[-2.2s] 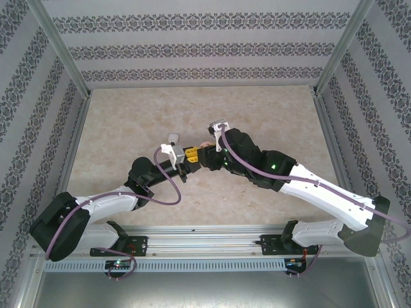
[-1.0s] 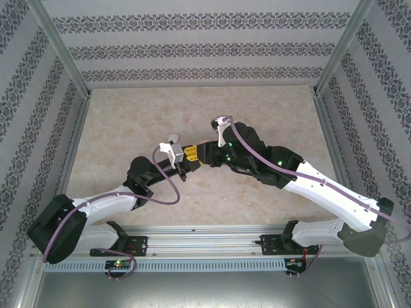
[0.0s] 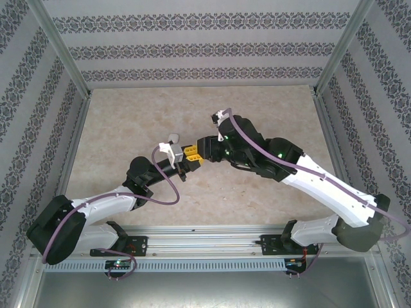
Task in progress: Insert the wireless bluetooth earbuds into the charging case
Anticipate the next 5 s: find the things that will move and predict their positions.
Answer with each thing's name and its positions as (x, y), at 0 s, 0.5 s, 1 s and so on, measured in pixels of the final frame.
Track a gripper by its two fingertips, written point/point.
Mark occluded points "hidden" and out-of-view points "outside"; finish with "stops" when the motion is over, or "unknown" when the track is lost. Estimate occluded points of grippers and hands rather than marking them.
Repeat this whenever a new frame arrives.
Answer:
pink earbud charging case: (205, 148) (205, 150) (205, 151) (205, 158) (205, 162) (205, 162) (205, 163) (205, 163) (205, 161) (205, 158) (205, 156)
robot's left gripper: (203, 150)/(205, 153) (202, 150)/(204, 153) (202, 151)/(204, 154) (203, 160)/(204, 163) (204, 164)/(205, 167) (204, 164)/(205, 167) (204, 164)/(205, 168) (204, 164)/(205, 167) (204, 164)/(205, 167) (203, 160)/(204, 164) (202, 158)/(203, 162)
robot's right gripper: (199, 145)/(208, 144) (202, 147)/(207, 146) (203, 147)/(205, 147) (204, 151)/(205, 150) (205, 158)/(206, 157) (204, 163)/(205, 162) (205, 164)/(206, 162) (206, 165)/(207, 163) (205, 166)/(206, 164) (203, 165)/(209, 159) (203, 159)/(211, 154)

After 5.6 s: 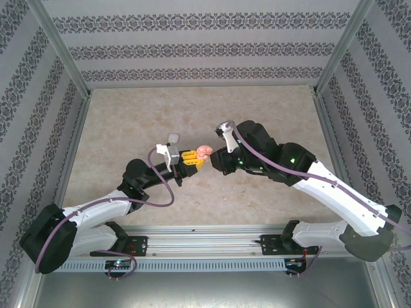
pink earbud charging case: (204, 153) (204, 153) (204, 154) (204, 155) (204, 156) (205, 157) (207, 158) (207, 159) stops
robot's right gripper: (211, 158)/(215, 156) (206, 160)/(209, 159) (204, 159)/(207, 158) (204, 157)/(207, 156) (205, 156)/(210, 153) (203, 160)/(208, 157) (205, 158)/(209, 156) (203, 157)/(207, 155) (205, 157)/(209, 156) (207, 160)/(211, 159) (200, 154)/(210, 151)

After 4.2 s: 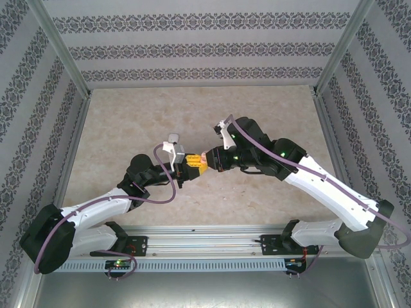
robot's right gripper: (207, 159)/(211, 158) (207, 157)/(214, 155) (199, 155)/(208, 152) (199, 156)/(207, 154) (199, 157)/(206, 155) (198, 157)/(205, 155) (197, 159)/(203, 157) (199, 158)/(202, 157) (202, 156)/(205, 156) (204, 157)/(207, 157) (204, 157)/(208, 157)

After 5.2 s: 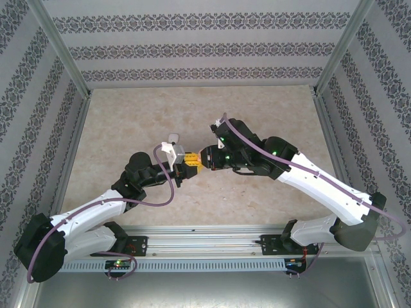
pink earbud charging case: (204, 157) (205, 157) (205, 158) (204, 156) (203, 153) (201, 151) (201, 151) (200, 152) (200, 153) (201, 159) (203, 167)
robot's left gripper: (202, 159)/(203, 162) (202, 159)/(203, 162) (203, 160)/(204, 163) (204, 160)/(205, 163) (204, 159)/(205, 162) (198, 153)/(200, 155) (197, 152)/(199, 155) (197, 154)/(198, 157) (196, 155)/(198, 158) (198, 161)/(200, 164) (202, 166)/(203, 169)
robot's right gripper: (204, 157)/(209, 156) (205, 157)/(211, 156) (211, 154)/(219, 154) (212, 153)/(218, 152) (212, 156)/(218, 155) (204, 152)/(213, 154) (201, 150)/(210, 152) (199, 150)/(207, 152) (201, 152)/(204, 152) (202, 158)/(204, 157) (204, 163)/(205, 162)

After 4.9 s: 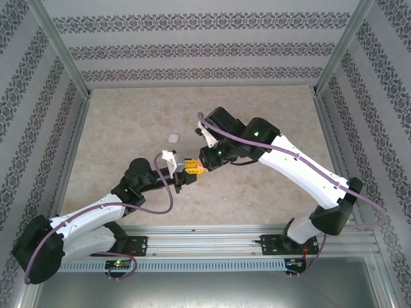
robot's left gripper: (202, 166)/(203, 169) (204, 170)/(205, 173) (205, 171)/(205, 174) (205, 169)/(205, 172) (202, 164)/(203, 167) (201, 164)/(202, 167) (201, 164)/(202, 167) (201, 164)/(202, 167) (201, 164)/(202, 167) (204, 168)/(205, 171) (206, 173)/(207, 176)
robot's right gripper: (204, 162)/(205, 161) (204, 167)/(206, 165) (194, 171)/(199, 165) (198, 162)/(205, 157) (209, 159)/(218, 159) (204, 161)/(213, 162) (202, 162)/(208, 162) (200, 161)/(207, 161) (202, 160)/(206, 160) (204, 164)/(206, 163) (205, 170)/(206, 168)

